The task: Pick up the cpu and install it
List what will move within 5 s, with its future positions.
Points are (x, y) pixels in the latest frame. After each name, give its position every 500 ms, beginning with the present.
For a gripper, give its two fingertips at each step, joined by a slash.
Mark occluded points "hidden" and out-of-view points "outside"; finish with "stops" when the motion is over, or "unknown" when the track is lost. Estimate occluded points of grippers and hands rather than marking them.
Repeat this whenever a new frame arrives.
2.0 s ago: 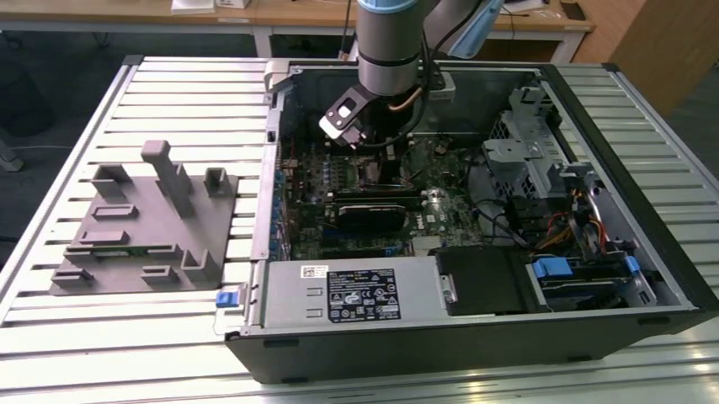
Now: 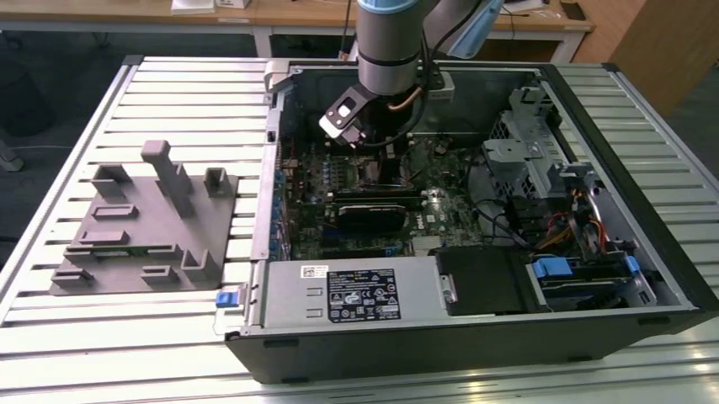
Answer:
gripper: (384, 188)/(381, 166) (384, 187)/(381, 165) (385, 185)/(381, 162) (385, 182)/(382, 163) (384, 178)/(382, 166) (384, 173)/(383, 169) stops

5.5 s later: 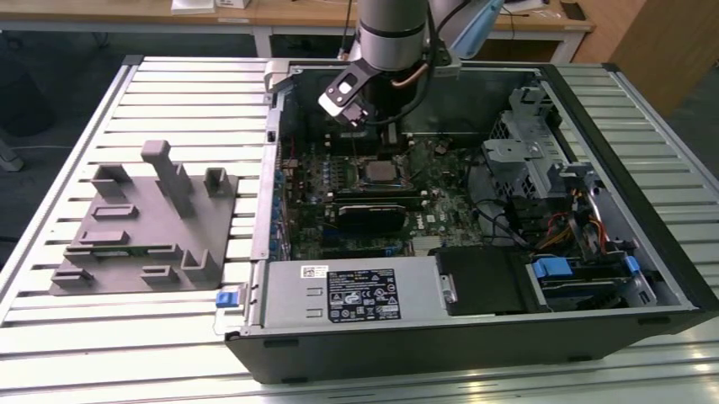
gripper: (384, 164)/(384, 164) (385, 161)/(385, 161) (385, 155)/(385, 155) (385, 150)/(385, 149) (385, 153)/(385, 153) (386, 155)/(386, 155) (385, 150)/(385, 150) (389, 150)/(389, 150) (397, 150)/(397, 150) (403, 150)/(403, 150) (404, 150)/(404, 149)

